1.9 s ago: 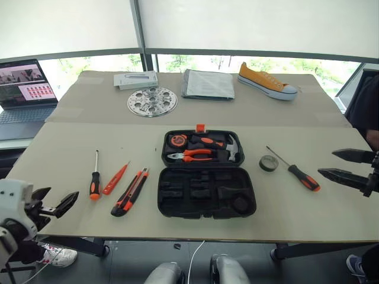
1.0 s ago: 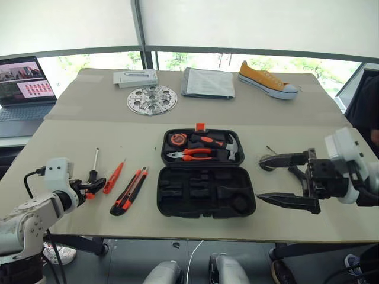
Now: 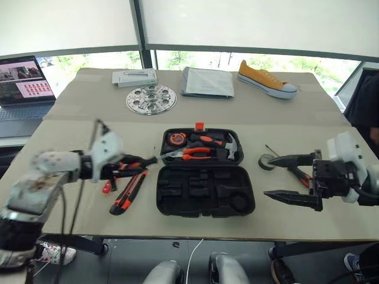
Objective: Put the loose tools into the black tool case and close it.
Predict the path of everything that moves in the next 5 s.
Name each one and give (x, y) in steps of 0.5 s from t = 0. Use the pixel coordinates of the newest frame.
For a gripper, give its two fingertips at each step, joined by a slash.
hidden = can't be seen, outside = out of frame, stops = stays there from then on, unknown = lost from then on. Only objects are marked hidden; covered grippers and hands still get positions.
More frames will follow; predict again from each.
black and orange flathead screwdriver: (149, 162) (184, 171) (190, 170) (191, 170) (191, 171) (191, 172) (187, 172) stops
black and orange Phillips screwdriver: (297, 172) (297, 172) (297, 172) (297, 172) (297, 172) (297, 172) (293, 169) (293, 169) (253, 172) (213, 176) (213, 177)
left gripper: (146, 161)/(146, 170) (177, 169)/(176, 176) (183, 168)/(182, 176) (183, 159)/(183, 170) (183, 148)/(184, 163) (183, 137)/(184, 156) (180, 150)/(177, 179) (179, 155)/(176, 185) (165, 166)/(161, 196) (151, 175)/(148, 205) (155, 171)/(152, 202)
right gripper: (266, 163)/(263, 192) (263, 166)/(259, 197) (261, 166)/(256, 197) (277, 168)/(267, 195) (296, 170)/(282, 193) (316, 172)/(297, 191) (329, 172)/(307, 184) (308, 172)/(293, 178) (261, 172)/(255, 178) (221, 171)/(223, 181) (217, 164)/(217, 184)

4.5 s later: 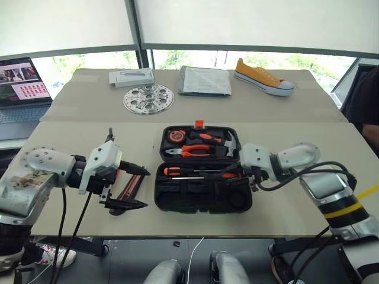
left gripper: (151, 175)/(148, 205) (155, 171)/(152, 202) (157, 169)/(154, 200) (158, 169)/(156, 200) (159, 169)/(156, 200) (159, 169)/(156, 199) (160, 168)/(157, 199) (161, 167)/(159, 198) (161, 167)/(159, 197) (161, 166)/(159, 196) (160, 162)/(159, 192)
right gripper: (221, 171)/(223, 181) (217, 164)/(217, 184) (211, 163)/(209, 179) (207, 170)/(206, 176) (208, 172)/(207, 176) (208, 175)/(206, 180) (206, 176)/(205, 181) (204, 177)/(203, 181) (207, 171)/(204, 182) (204, 173)/(203, 180) (203, 175)/(201, 180)

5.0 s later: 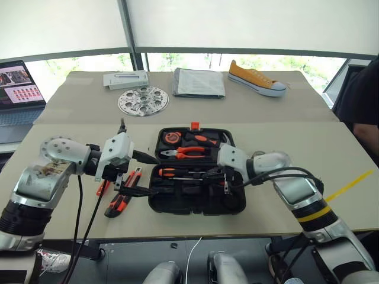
orange voltage tester pen: (106, 180) (104, 182) (110, 179) (103, 179) (140, 162) (173, 184) (177, 185) (177, 185) (177, 186) (176, 186) (173, 187)
left gripper: (160, 162)/(159, 192) (83, 191)/(102, 208) (83, 175)/(107, 182) (101, 175)/(109, 178) (141, 157)/(144, 164) (175, 179)/(173, 187) (179, 182)/(178, 189) (179, 180)/(178, 187) (178, 179)/(177, 184) (165, 179)/(165, 185) (128, 175)/(136, 186)
right gripper: (203, 175)/(201, 180) (211, 149)/(210, 174) (210, 157)/(208, 189) (211, 160)/(208, 192) (223, 171)/(219, 201) (224, 175)/(217, 206) (225, 172)/(217, 201) (226, 171)/(218, 200) (226, 171)/(218, 199) (223, 169)/(215, 198) (215, 166)/(210, 196)

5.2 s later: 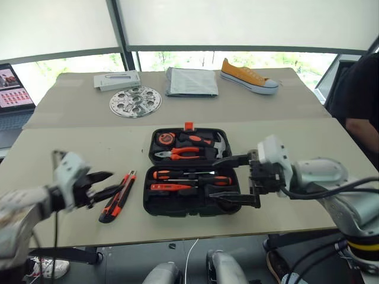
orange and black utility knife: (118, 198) (120, 195) (122, 191) (143, 183) (176, 190) (182, 201) (182, 201) (184, 202) stops
left gripper: (114, 173)/(124, 186) (100, 190)/(116, 202) (110, 191)/(123, 200) (135, 182)/(142, 194) (163, 184)/(162, 202) (168, 191)/(166, 209) (176, 173)/(172, 190) (176, 195)/(175, 201) (179, 195)/(177, 200) stops
right gripper: (211, 164)/(208, 195) (212, 168)/(210, 201) (214, 171)/(211, 205) (217, 179)/(216, 213) (222, 184)/(219, 218) (227, 185)/(220, 218) (224, 181)/(217, 213) stops

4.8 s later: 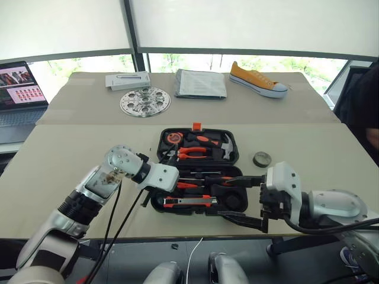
black and orange flathead screwdriver: (184, 173) (184, 173) (183, 174) (180, 174) (180, 174) (179, 174) (182, 173) (182, 173) (183, 173) (182, 175) (179, 183)
black and orange Phillips screwdriver: (213, 180) (213, 180) (211, 180) (208, 180) (208, 180) (207, 180) (210, 180) (211, 180) (211, 180) (210, 181) (209, 189)
orange voltage tester pen: (178, 185) (178, 185) (176, 186) (174, 186) (174, 186) (173, 186) (177, 186) (177, 186) (177, 186) (176, 188) (173, 197)
orange and black utility knife: (186, 202) (186, 202) (185, 202) (182, 202) (182, 202) (181, 202) (184, 201) (185, 202) (185, 201) (184, 203) (183, 214)
roll of black tape: (262, 159) (262, 159) (260, 158) (256, 157) (256, 157) (236, 173) (230, 200) (232, 201) (232, 200) (233, 201) (232, 210)
black tool case: (198, 172) (198, 172) (197, 172) (194, 172) (194, 172) (192, 172) (196, 172) (197, 172) (197, 172) (196, 174) (195, 182)
left gripper: (182, 192)/(179, 197) (181, 194)/(179, 199) (175, 174)/(172, 192) (173, 153)/(171, 183) (172, 156)/(171, 186) (176, 167)/(172, 199) (179, 173)/(171, 204) (175, 174)/(169, 200) (147, 179)/(146, 185) (150, 186)/(149, 188) (145, 200)/(145, 202)
right gripper: (224, 181)/(217, 212) (226, 183)/(218, 214) (246, 177)/(238, 203) (268, 154)/(256, 172) (251, 155)/(247, 163) (233, 174)/(229, 182) (228, 199)/(224, 212) (233, 182)/(231, 209) (252, 180)/(251, 186) (244, 182)/(244, 185) (246, 202)/(245, 204)

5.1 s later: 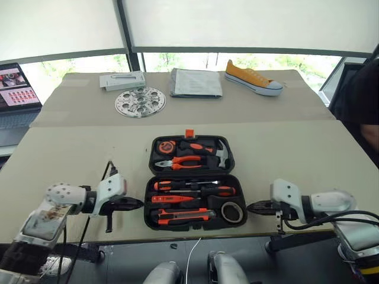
black and orange flathead screwdriver: (179, 185) (179, 185) (179, 184) (178, 182) (179, 176) (179, 167) (179, 164) hidden hidden hidden hidden
black and orange Phillips screwdriver: (209, 191) (209, 191) (209, 190) (208, 187) (208, 180) (207, 171) (206, 169) hidden hidden hidden hidden
orange voltage tester pen: (173, 199) (173, 199) (173, 198) (174, 196) (174, 189) (174, 179) (174, 177) hidden hidden hidden hidden
orange and black utility knife: (182, 217) (182, 217) (183, 216) (184, 212) (184, 202) (183, 191) (182, 191) hidden hidden hidden hidden
roll of black tape: (232, 212) (232, 212) (232, 211) (232, 205) (233, 195) (230, 186) (227, 187) hidden hidden hidden hidden
black tool case: (195, 183) (195, 183) (195, 183) (194, 180) (194, 169) (193, 156) (192, 158) (193, 169) (194, 180) stops
left gripper: (144, 203)/(143, 205) (138, 162)/(145, 168) (151, 154)/(163, 158) (152, 151)/(153, 154) (151, 145)/(151, 147) (148, 135)/(148, 138) (147, 133)/(148, 136) (150, 137)/(149, 140) (152, 142)/(151, 144) (166, 150)/(165, 151) (174, 152)/(173, 154)
right gripper: (247, 206)/(246, 209) (249, 163)/(242, 171) (236, 151)/(225, 158) (226, 149)/(226, 152) (228, 144)/(228, 147) (232, 136)/(232, 139) (234, 147)/(234, 150) (234, 180)/(234, 182) (234, 212)/(233, 215) (227, 196)/(227, 198) (240, 193)/(240, 195)

